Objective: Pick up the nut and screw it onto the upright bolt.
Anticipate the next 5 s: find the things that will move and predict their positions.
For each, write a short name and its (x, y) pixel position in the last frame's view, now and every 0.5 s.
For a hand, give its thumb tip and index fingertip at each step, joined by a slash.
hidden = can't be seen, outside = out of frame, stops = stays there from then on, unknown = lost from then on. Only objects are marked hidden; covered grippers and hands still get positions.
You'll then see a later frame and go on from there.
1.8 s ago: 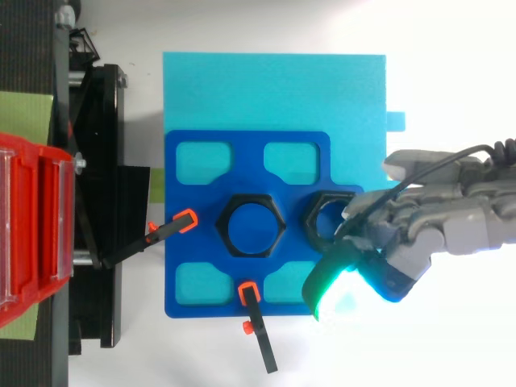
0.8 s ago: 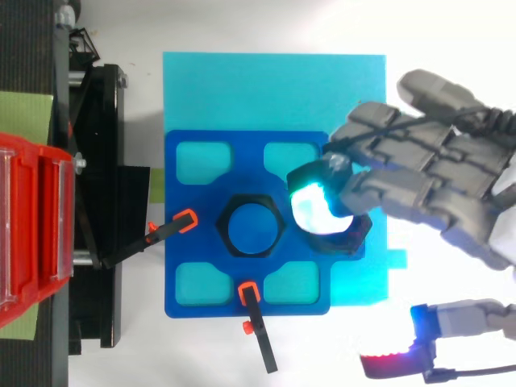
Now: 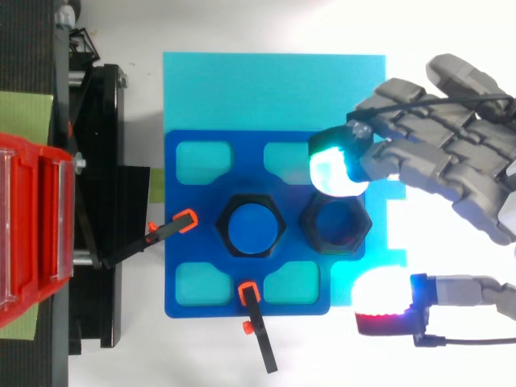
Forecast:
grey five-fingered robot hand: (373, 289)/(329, 176) (373, 289)/(340, 176) (373, 289)/(350, 177) (365, 293)/(350, 177) (354, 302)/(342, 177) (345, 307)/(334, 180) (343, 318)/(331, 194) (342, 307)/(328, 190) stops

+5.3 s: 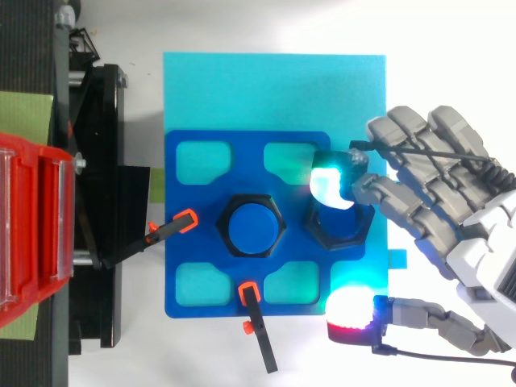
grey five-fingered robot hand: (344, 306)/(326, 190) (348, 306)/(331, 189) (351, 303)/(334, 186) (357, 289)/(345, 176) (353, 289)/(342, 175) (345, 296)/(333, 178) (347, 289)/(339, 170) (350, 284)/(347, 163) (345, 289)/(343, 169) (341, 293)/(340, 169) (341, 294)/(338, 173)

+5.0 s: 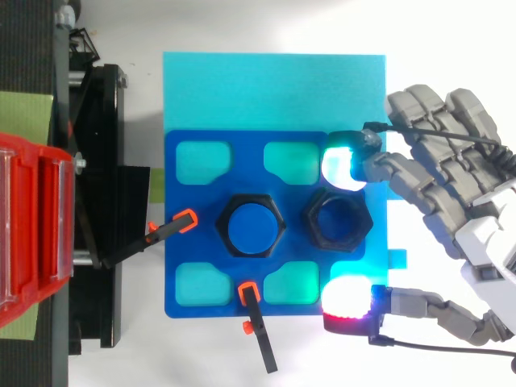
black hex nut: (338, 219) (338, 219) (338, 219) (338, 219) (338, 215) (339, 217) (340, 220) (353, 221) (371, 220) (318, 247) (240, 282)
grey five-fingered robot hand: (341, 294)/(338, 173) (343, 285)/(342, 165) (346, 277)/(347, 157) (345, 280)/(345, 163) (347, 264)/(351, 172) (346, 268)/(355, 175) (345, 272)/(359, 179) (359, 276)/(373, 178) (383, 284)/(391, 168) (342, 314)/(331, 187) (277, 344)/(243, 219)

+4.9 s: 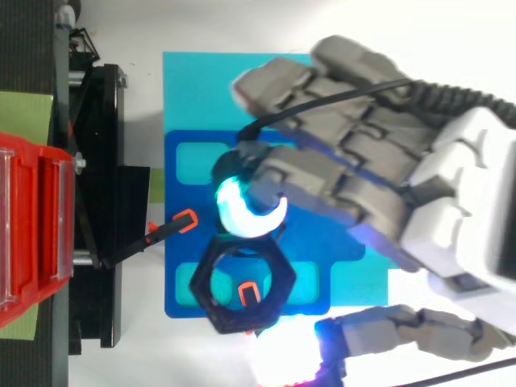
black hex nut: (243, 283) (231, 281) (243, 224) (247, 218) (253, 215) (260, 214) (250, 229) (248, 230) (251, 232) stops
grey five-fingered robot hand: (279, 347)/(247, 219) (270, 335)/(227, 219) (276, 277)/(243, 166) (280, 270)/(245, 161) (285, 268)/(254, 162) (289, 267)/(264, 163) (282, 281)/(248, 176) (279, 282)/(244, 178) (281, 285)/(246, 182) stops

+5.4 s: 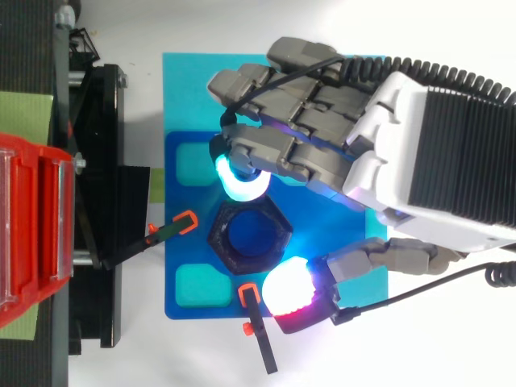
grey five-fingered robot hand: (283, 285)/(243, 184) (284, 277)/(243, 176) (287, 273)/(248, 172) (283, 275)/(229, 167) (278, 279)/(205, 161) (272, 298)/(189, 176) (264, 327)/(179, 204) (260, 339)/(176, 219) (261, 314)/(195, 206) (264, 289)/(214, 192) (267, 272)/(226, 181)

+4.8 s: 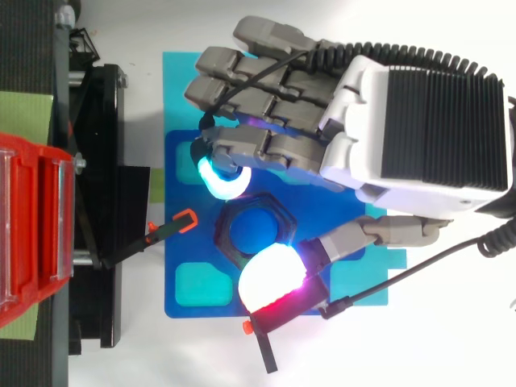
grey five-fingered robot hand: (265, 277)/(224, 183) (268, 265)/(228, 178) (267, 269)/(187, 163) (259, 297)/(175, 182) (263, 324)/(189, 216) (265, 318)/(203, 216) (270, 305)/(212, 207) (275, 280)/(228, 190) (279, 256)/(250, 180) (279, 245)/(276, 185) (284, 242)/(287, 185)

